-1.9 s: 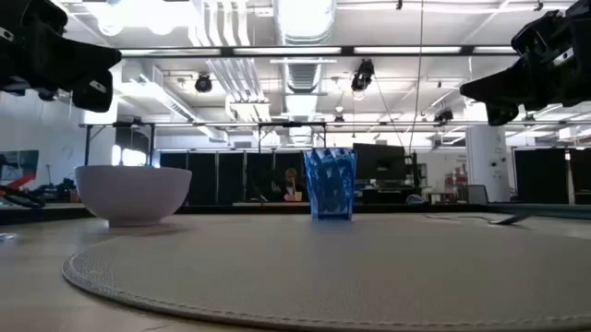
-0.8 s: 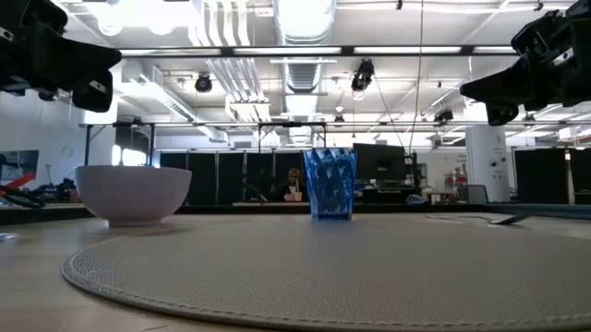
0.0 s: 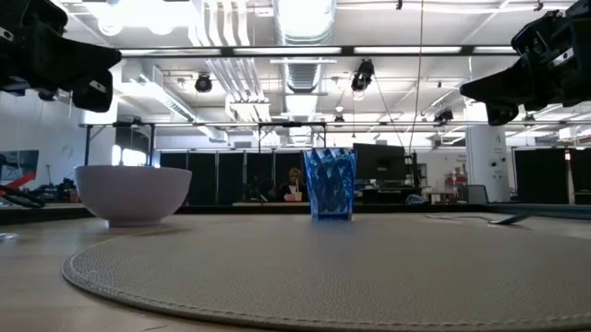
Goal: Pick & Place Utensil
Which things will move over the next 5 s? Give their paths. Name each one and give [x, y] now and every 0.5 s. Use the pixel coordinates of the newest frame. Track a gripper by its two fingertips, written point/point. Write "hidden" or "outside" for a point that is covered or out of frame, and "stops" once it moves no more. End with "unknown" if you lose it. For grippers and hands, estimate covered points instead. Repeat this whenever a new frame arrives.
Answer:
robot's left gripper: [115, 67]/[115, 67] [115, 67]/[115, 67] [115, 67]/[115, 67] [115, 67]/[115, 67] [115, 67]/[115, 67] [115, 67]/[115, 67] [115, 67]/[115, 67] [117, 66]/[117, 66] [120, 67]/[116, 65] [144, 81]/[142, 70] [148, 68]/[151, 56]

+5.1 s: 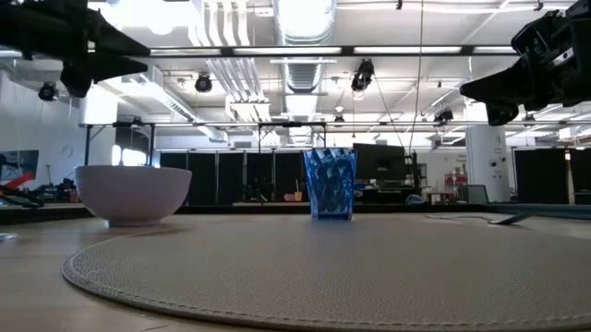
pale lavender bowl: [133, 195] [133, 195] [133, 195] [133, 195] [133, 195] [133, 195] [133, 195] [135, 193] [145, 186] [155, 179] [175, 150]
robot's left gripper: [150, 71]/[155, 60] [153, 90]/[162, 81] [152, 117]/[162, 111] [140, 122]/[150, 119] [137, 145]/[144, 144] [135, 158]/[143, 158] [132, 171]/[140, 171] [134, 181]/[142, 181] [135, 186]/[137, 186] [139, 180]/[139, 180] [159, 145]/[159, 145]

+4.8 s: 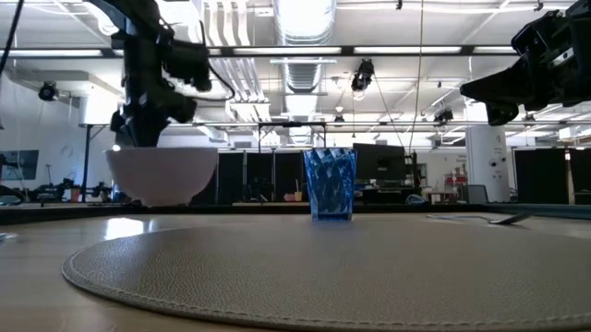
pale lavender bowl: [162, 175] [196, 112] [240, 47] [264, 65] [289, 84] [313, 102] [301, 131] [309, 156] [311, 174] [313, 178] [314, 182]
robot's left gripper: [149, 161]/[149, 161] [185, 117]/[185, 117] [228, 73]/[228, 72] [254, 87]/[254, 87] [258, 105]/[258, 105] [275, 132]/[275, 132] [258, 154]/[259, 154] [274, 171]/[274, 171] [274, 178]/[274, 178] [277, 179]/[278, 179] [276, 180]/[279, 176]

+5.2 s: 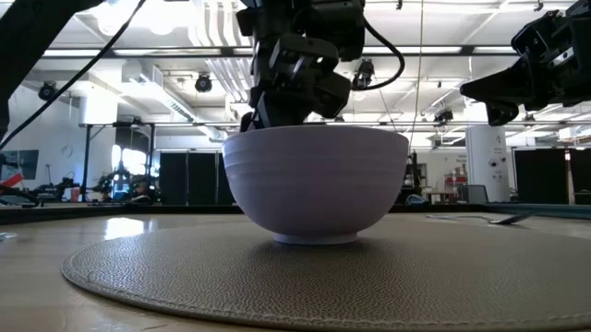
robot's left gripper: [279, 175]/[284, 169] [285, 151]/[290, 141] [286, 109]/[290, 99] [283, 57]/[285, 48] [267, 50]/[267, 44] [240, 36]/[239, 31] [231, 42]/[229, 37] [227, 52]/[225, 47] stops
robot's right gripper: [462, 90]/[462, 90] [462, 90]/[462, 90] [461, 86]/[461, 86] [461, 74]/[461, 74] [463, 41]/[463, 41] [468, 7]/[464, 14] outside/[436, 8] outside/[420, 12] [404, 22]/[416, 35] [378, 56]/[390, 67] [361, 104]/[375, 113]

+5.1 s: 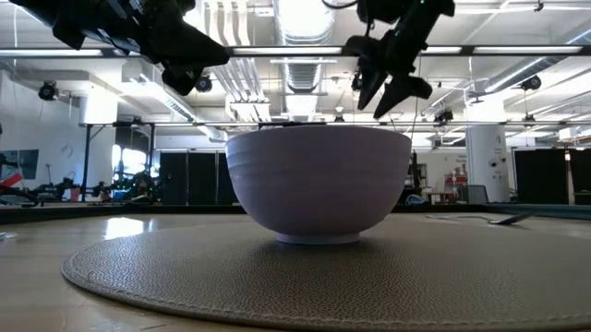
blue translucent cup: hidden hidden hidden hidden hidden hidden [305, 126] [300, 128] [294, 123] [291, 119] [290, 118]
robot's left gripper: [226, 55]/[224, 50] [226, 55]/[224, 51] [225, 56]/[224, 51] [225, 57]/[223, 52] [224, 59]/[222, 54] [227, 62]/[225, 58] [233, 67]/[233, 61] [238, 66]/[244, 54] [248, 79]/[257, 72] [270, 82]/[280, 76] [269, 89]/[279, 85]
robot's right gripper: [359, 112]/[373, 120] [349, 133]/[363, 140] [343, 150]/[357, 156] [342, 152]/[354, 158] [346, 162]/[350, 164] [339, 152]/[339, 152] [318, 116]/[318, 116] [313, 108]/[313, 108] [308, 100]/[308, 100] [305, 94]/[306, 94] [305, 94]/[306, 94]

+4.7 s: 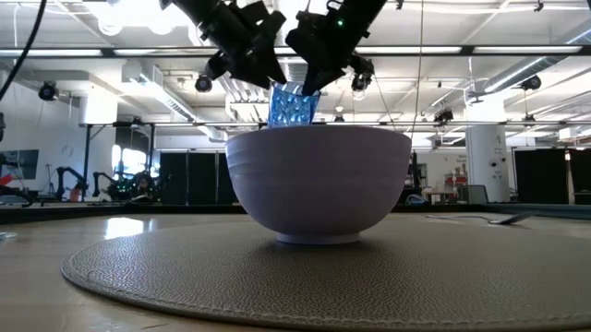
blue translucent cup: [290, 118] [290, 118] [291, 119] [290, 120] [286, 123] [268, 135] [241, 131] [211, 125] [197, 135] [192, 153] [187, 171]
robot's left gripper: [272, 88]/[282, 83] [269, 94]/[279, 90] [272, 95]/[274, 94] [272, 95]/[273, 94] [269, 99]/[269, 99] [260, 108]/[260, 108] [237, 105]/[237, 105] [208, 98]/[208, 98] [197, 121]/[197, 121] [201, 138]/[201, 138] [192, 144]/[192, 144]
robot's right gripper: [306, 94]/[306, 94] [304, 92]/[304, 92] [302, 90]/[302, 90] [302, 91]/[302, 91] [298, 90]/[300, 90] [294, 87]/[304, 90] [316, 59]/[324, 63] [352, 54]/[357, 59] [380, 44]/[381, 49] [410, 55]/[409, 60] [424, 54]/[423, 59]

